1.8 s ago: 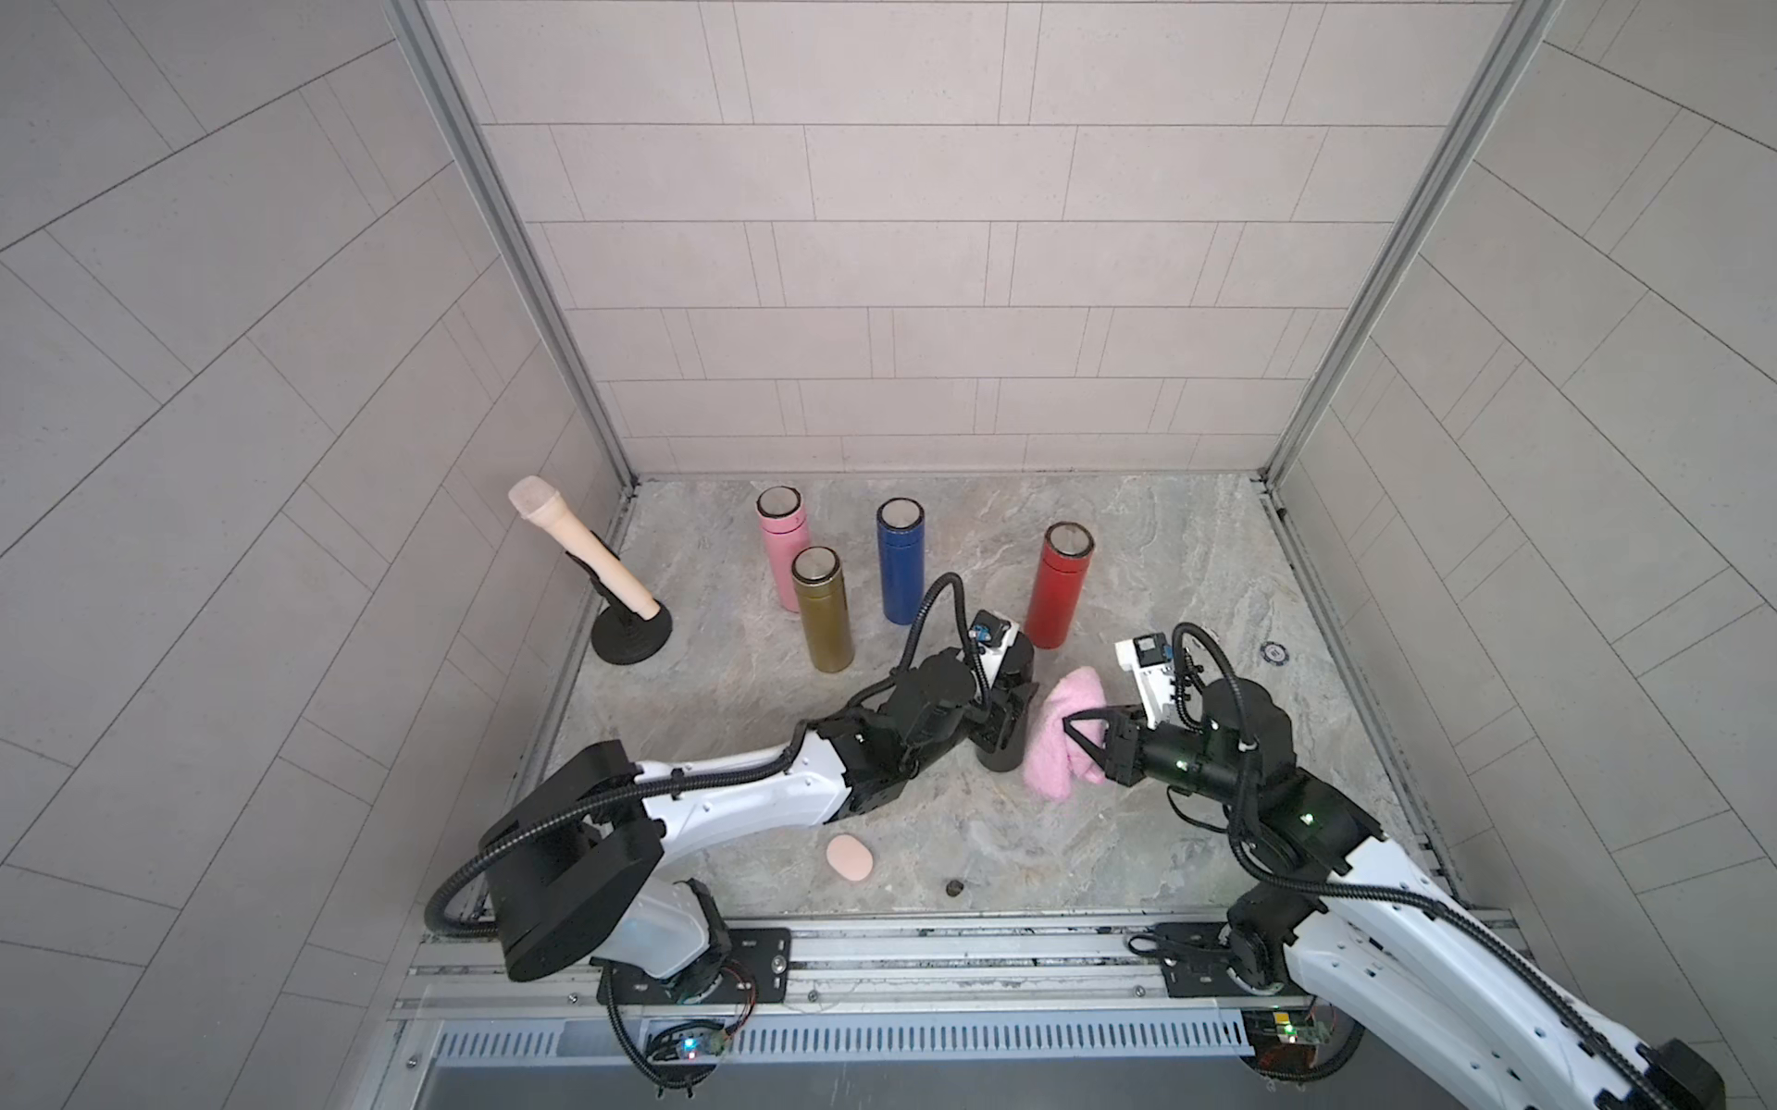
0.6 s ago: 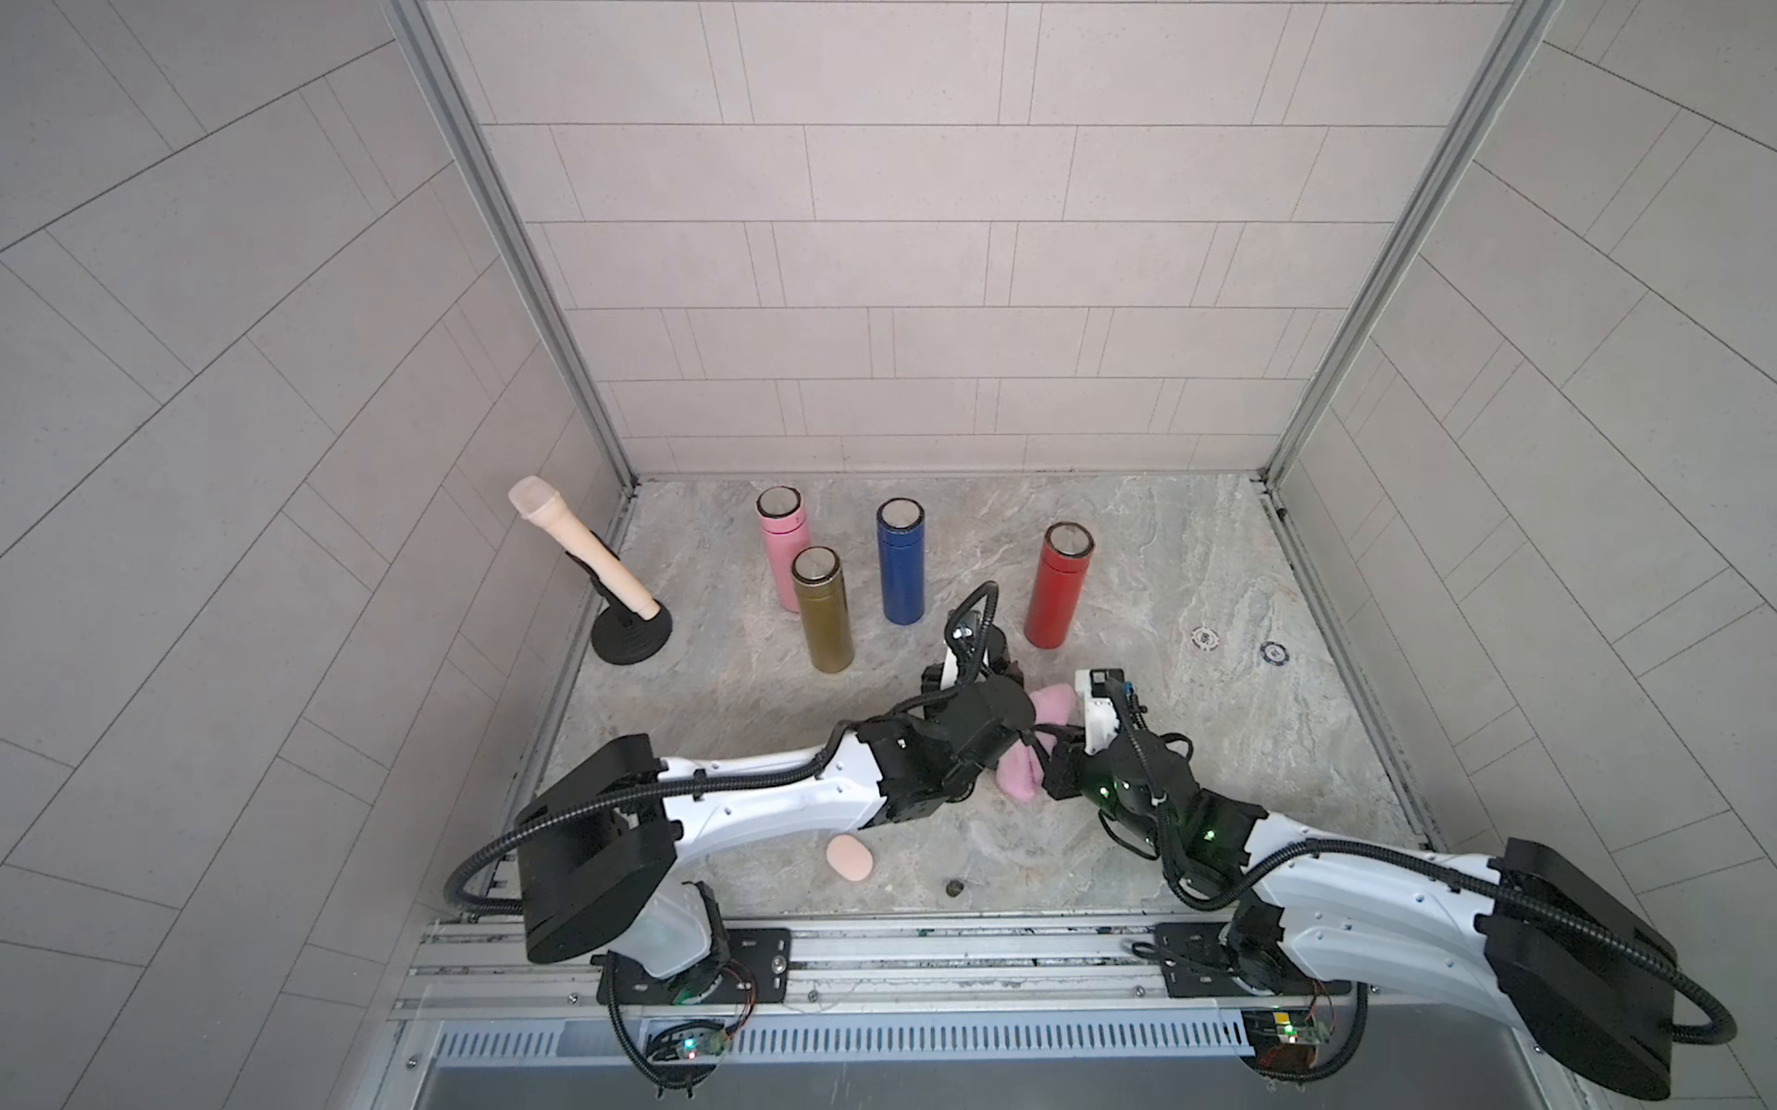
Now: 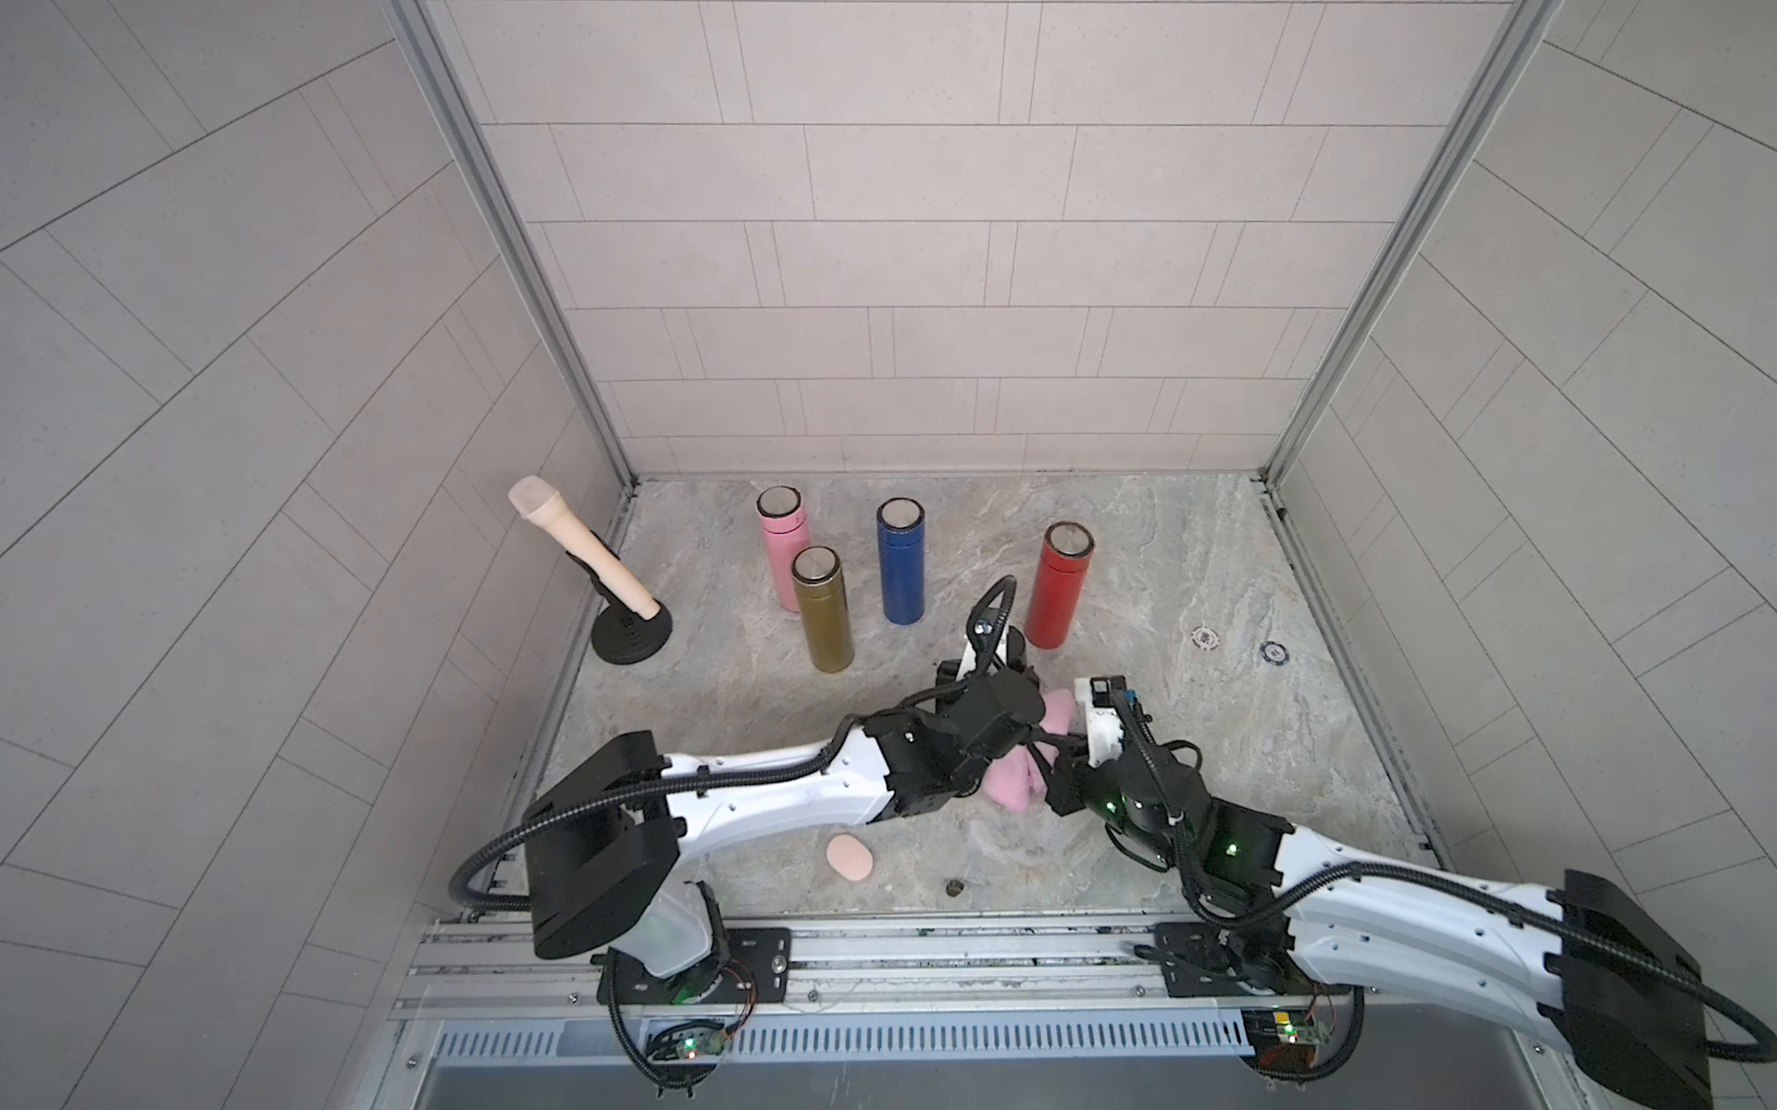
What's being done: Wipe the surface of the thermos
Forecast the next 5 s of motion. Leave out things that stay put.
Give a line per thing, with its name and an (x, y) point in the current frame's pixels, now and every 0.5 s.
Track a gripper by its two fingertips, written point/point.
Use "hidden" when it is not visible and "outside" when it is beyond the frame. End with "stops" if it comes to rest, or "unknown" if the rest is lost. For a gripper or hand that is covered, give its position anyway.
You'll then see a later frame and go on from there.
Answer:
black thermos: (1000, 705) (1000, 716) (1010, 732) (1006, 723) (1002, 716) (1002, 714) (1001, 712) (996, 707) (991, 699) (994, 707) (988, 649)
pink cloth: (1030, 752) (1108, 680) (1063, 727) (1060, 690) (1058, 660) (1056, 660) (1057, 656) (1048, 663) (1027, 658) (1045, 670) (1066, 732)
left gripper: (980, 672)/(1033, 685) (991, 694)/(1041, 721) (1008, 712)/(1055, 743) (1002, 699)/(1049, 729) (996, 688)/(1044, 718) (995, 686)/(1044, 715) (992, 684)/(1041, 712) (982, 677)/(1029, 704) (969, 666)/(1016, 691) (974, 671)/(1021, 696) (957, 620)/(1005, 617)
right gripper: (1030, 733)/(1038, 749) (1113, 660)/(1116, 677) (1058, 697)/(1060, 711) (1053, 669)/(1058, 683) (1049, 647)/(1055, 660) (1046, 647)/(1051, 660) (1048, 641)/(1054, 656) (1047, 643)/(1053, 659) (1025, 635)/(1030, 652) (1044, 650)/(1050, 667) (1070, 713)/(1075, 730)

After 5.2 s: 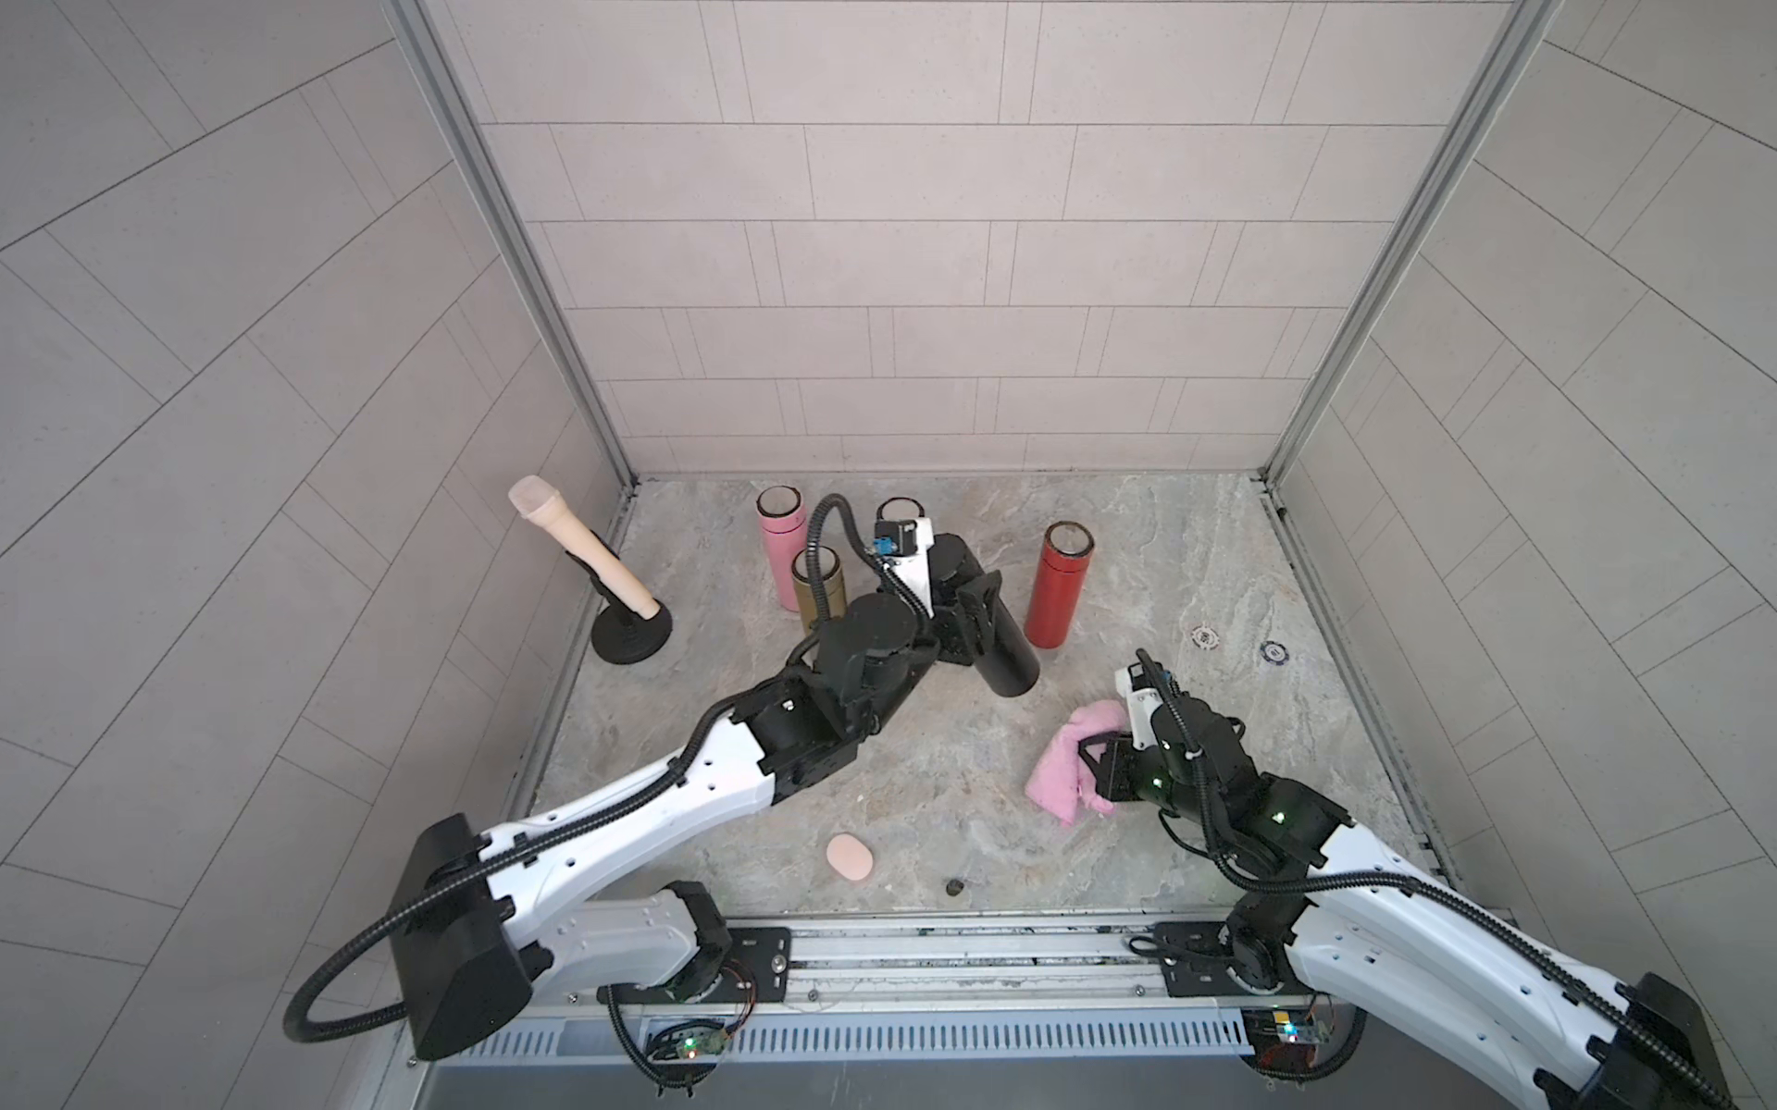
black thermos: (986, 622) (1002, 630) (966, 624) (979, 593) stops
pink cloth: (1075, 760) (1066, 702) (1113, 663) stops
left gripper: (950, 597)/(997, 580) (955, 608)/(991, 574) (936, 586)/(986, 583) (958, 559)/(1013, 563) (972, 549)/(1027, 561) (963, 538)/(1030, 547) (916, 477)/(983, 477) (916, 498)/(971, 510) (893, 521)/(946, 536) (889, 529)/(942, 544) (888, 535)/(941, 547)
right gripper: (1080, 741)/(1086, 758) (1072, 683)/(1077, 699) (1119, 649)/(1124, 666) (1107, 649)/(1112, 666) stops

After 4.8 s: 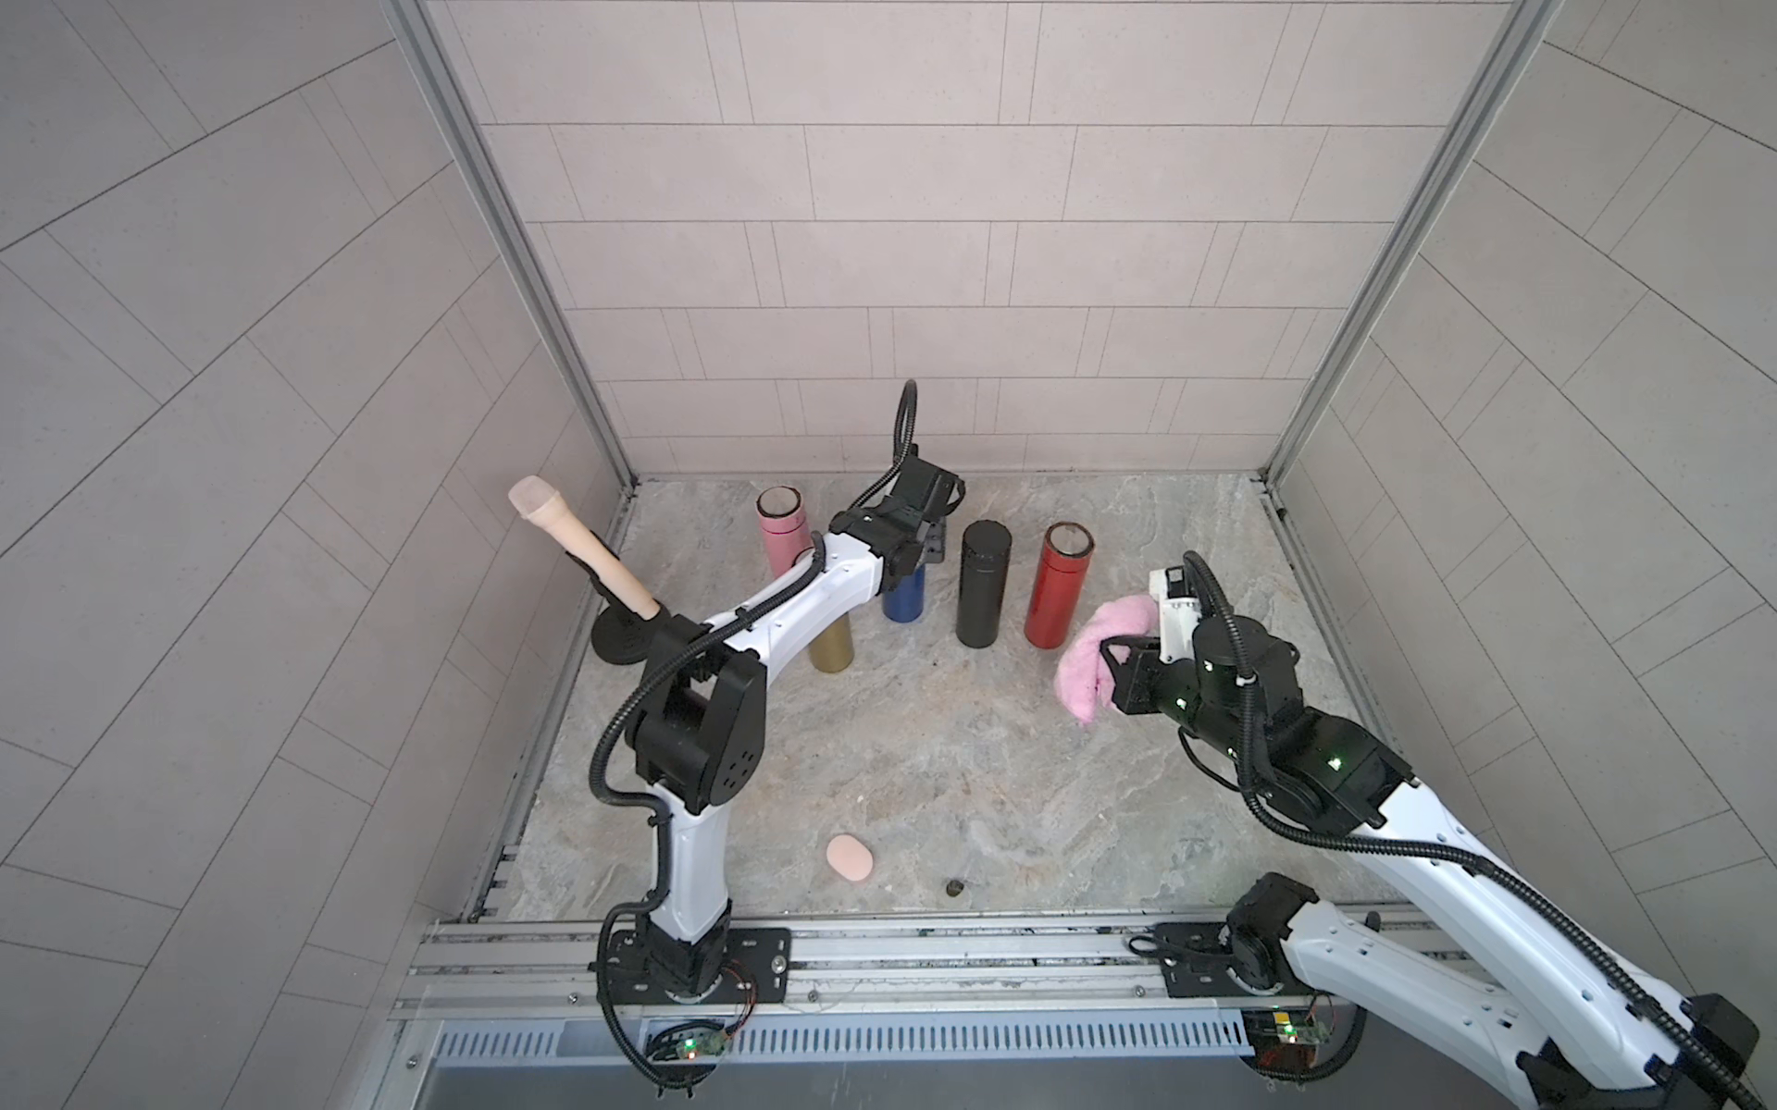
blue thermos: (900, 561) (913, 561) (927, 561) (957, 672) (974, 690) (991, 708) (994, 709) (997, 710) (999, 709) (996, 701) (992, 694)
pink cloth: (1105, 658) (1094, 672) (1083, 685) (1072, 728) (1054, 741) (1036, 755) (1044, 754) (1052, 753) stops
left gripper: (886, 536)/(938, 549) (891, 534)/(945, 544) (897, 533)/(952, 538) (934, 637)/(987, 646) (954, 657)/(1007, 670) (975, 677)/(1027, 694) (980, 682)/(1030, 704) (985, 687)/(1033, 714) (988, 689)/(1035, 720) (983, 682)/(1029, 710) (979, 675)/(1024, 700)
right gripper: (1102, 641)/(1108, 658) (1095, 655)/(1101, 672) (1088, 669)/(1094, 685) (1072, 713)/(1078, 729) (1050, 724)/(1055, 739) (1027, 735)/(1033, 749) (1036, 732)/(1042, 746) (1045, 729)/(1051, 743) stops

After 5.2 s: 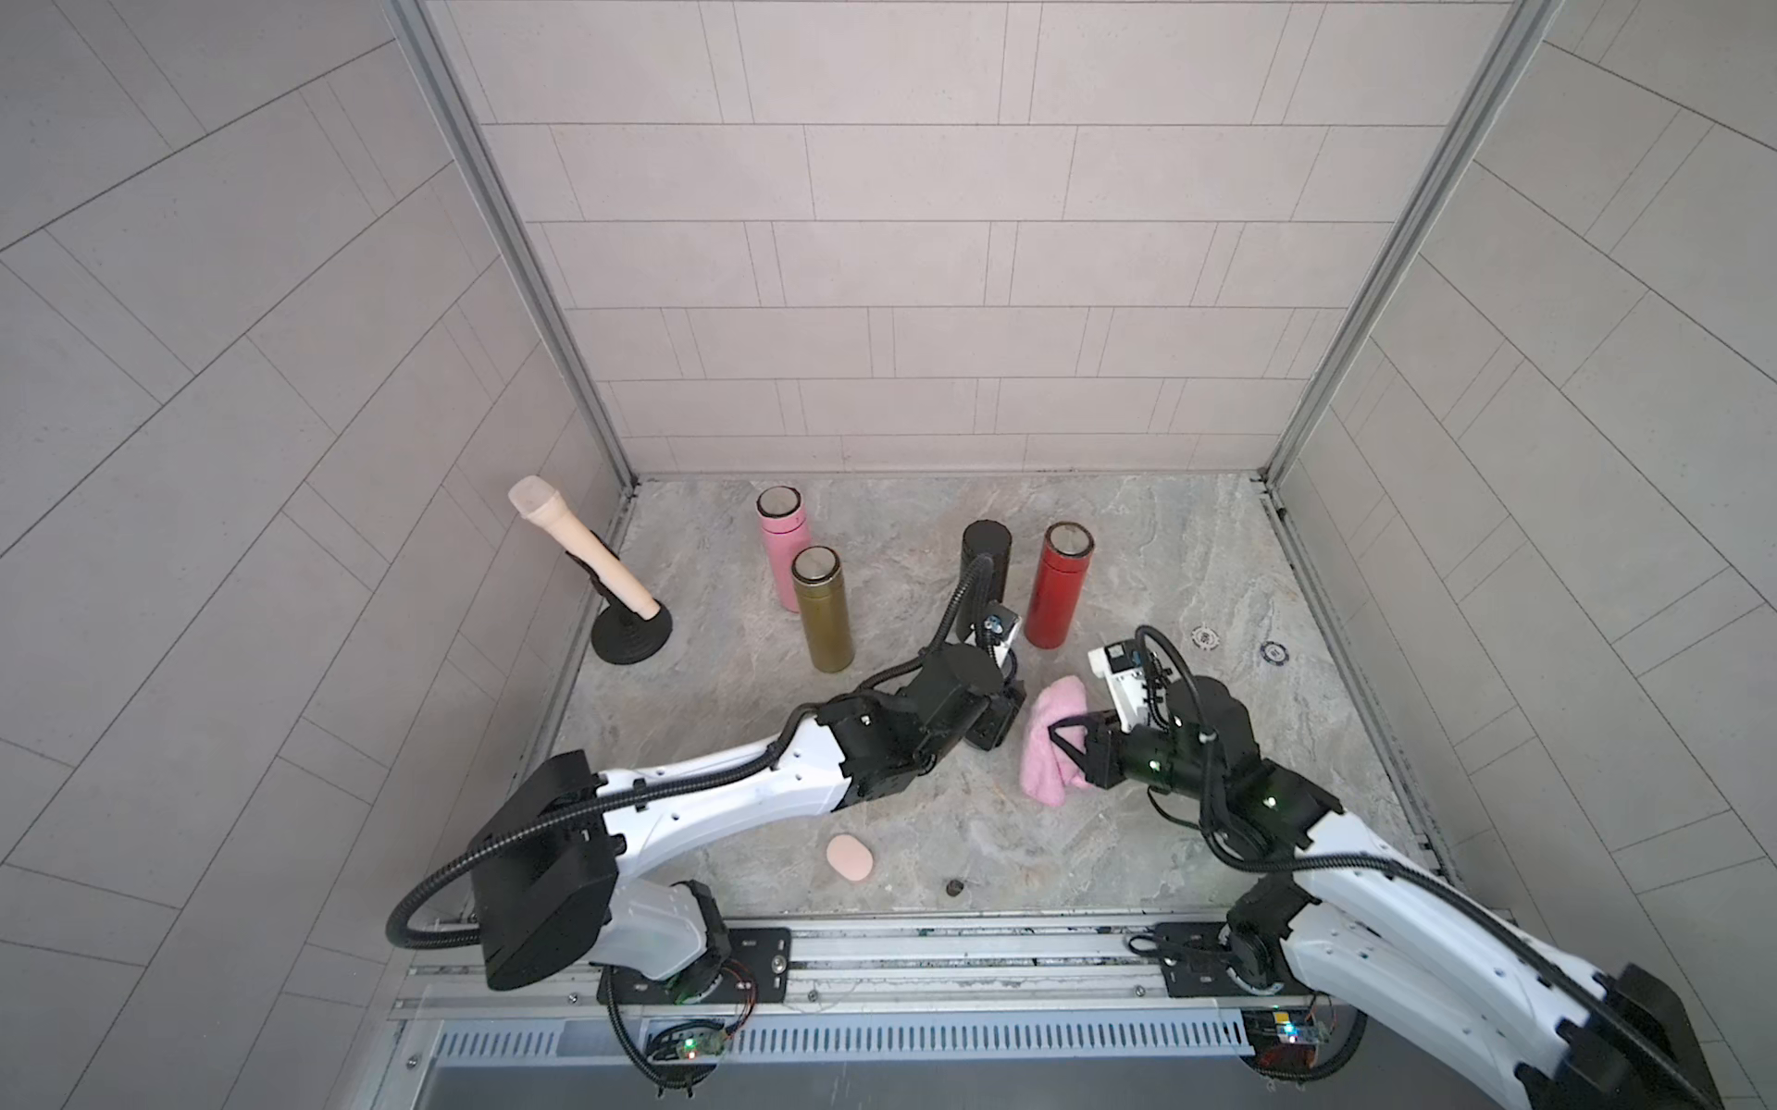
blue thermos: (991, 691) (1022, 683) (1027, 697) (1041, 723) (1051, 729) (1052, 718) (1038, 687) (1021, 659) (1024, 672) (1020, 686) (1015, 699)
pink cloth: (1052, 741) (1058, 766) (1052, 721) (1095, 735) (1090, 711) (1094, 663) (1092, 688) (1053, 741) (1049, 728) (1080, 696) (1115, 664)
left gripper: (977, 672)/(1022, 697) (991, 666)/(1044, 663) (1011, 669)/(1063, 683) (1021, 683)/(1069, 704) (1040, 695)/(1071, 732) (1043, 684)/(1077, 723) (1024, 661)/(1063, 690) (993, 638)/(1041, 640) (998, 650)/(1050, 652) (1001, 660)/(1051, 674) (1002, 670)/(1050, 695)
right gripper: (1049, 724)/(1055, 738) (1052, 758)/(1061, 771) (1058, 713)/(1063, 730) (1093, 718)/(1098, 734) (1082, 693)/(1083, 709) (1098, 651)/(1096, 674) (1087, 674)/(1089, 689) (1054, 730)/(1060, 744) (1047, 719)/(1053, 735) (1079, 687)/(1084, 704) (1117, 653)/(1120, 670)

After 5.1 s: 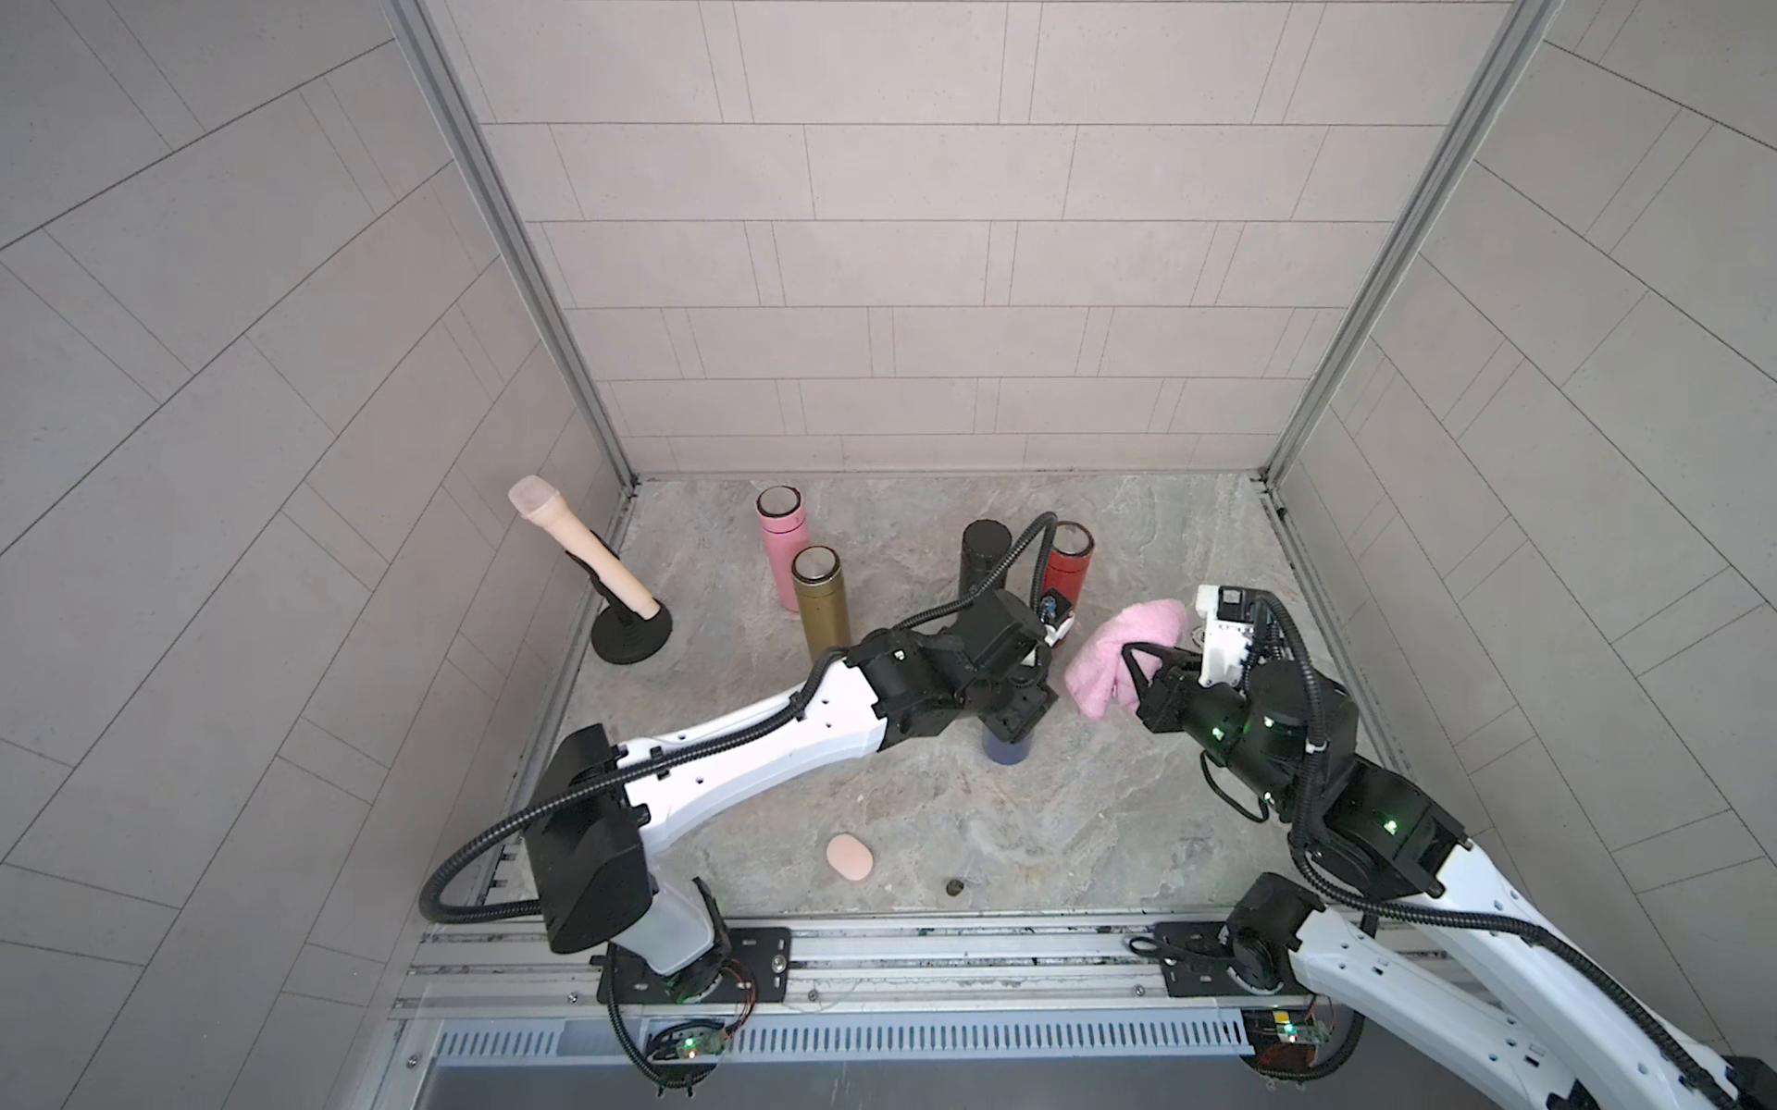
pink cloth: (1122, 658) (1072, 652) (1052, 658) (1059, 688) (1044, 665) (1044, 654) (1044, 643) (1056, 642) (1072, 644) (1037, 644) (1037, 644)
right gripper: (1124, 647)/(1127, 663) (1072, 633)/(1075, 649) (1043, 650)/(1046, 666) (1047, 679)/(1050, 693) (1025, 651)/(1028, 665) (1029, 641)/(1031, 655) (1032, 632)/(1035, 646) (1051, 629)/(1054, 643) (1075, 627)/(1077, 641) (1028, 634)/(1031, 648) (1024, 633)/(1029, 649)

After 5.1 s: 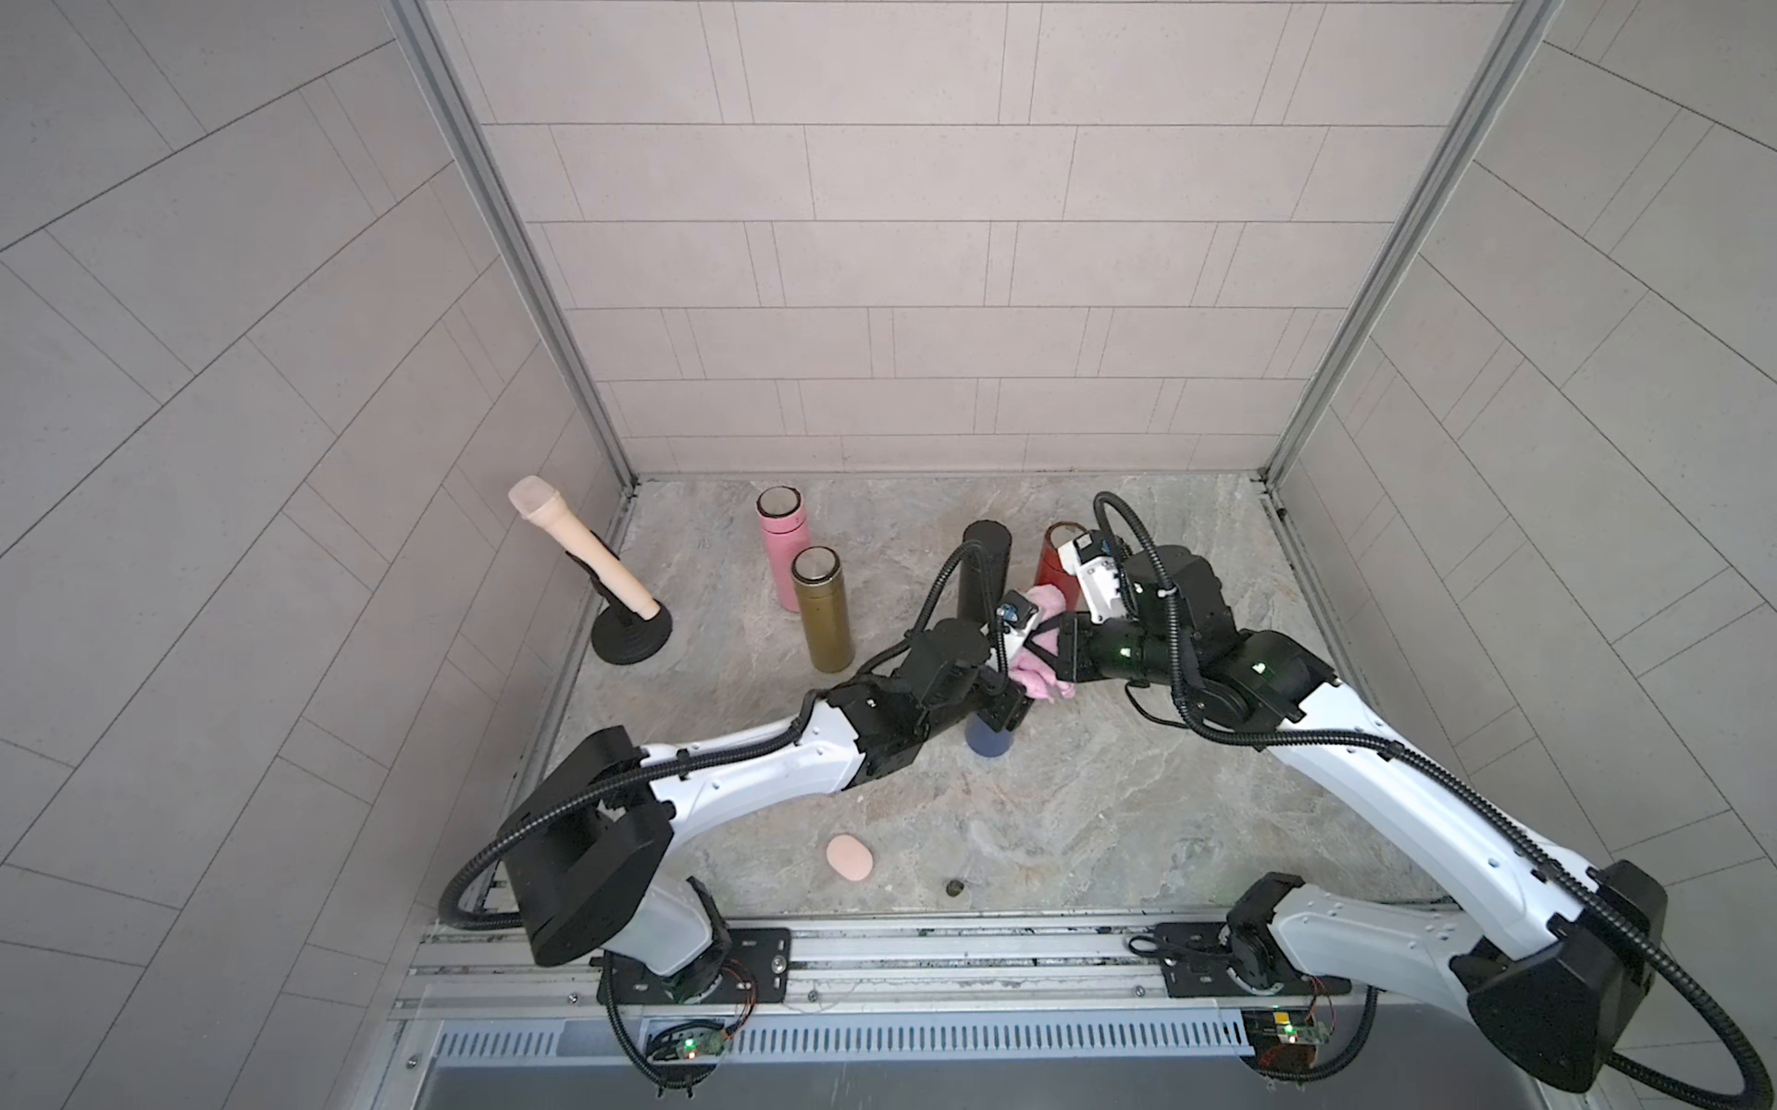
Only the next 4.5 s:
blue thermos: (994, 694) (997, 694) (991, 712) (999, 678) (996, 655) (988, 648) (981, 644) (982, 642) (920, 627) (911, 602)
pink cloth: (1038, 644) (1111, 623) (1121, 691) (1082, 726) (1079, 716) (1069, 717) (1053, 724) (1068, 711) (1090, 689) (1091, 688)
left gripper: (983, 674)/(1030, 702) (988, 664)/(1038, 686) (968, 667)/(1021, 671) (953, 655)/(989, 623) (945, 643)/(972, 602) (937, 636)/(962, 593) (928, 630)/(952, 585) (922, 627)/(949, 582) (885, 599)/(928, 579) (887, 567)/(940, 574)
right gripper: (1025, 633)/(1030, 649) (1116, 614)/(1121, 631) (1127, 683)/(1133, 698) (1088, 712)/(1093, 728) (1081, 701)/(1086, 716) (1071, 703)/(1076, 717) (1056, 710)/(1061, 723) (1067, 696)/(1072, 710) (1095, 678)/(1100, 695) (1094, 677)/(1100, 694)

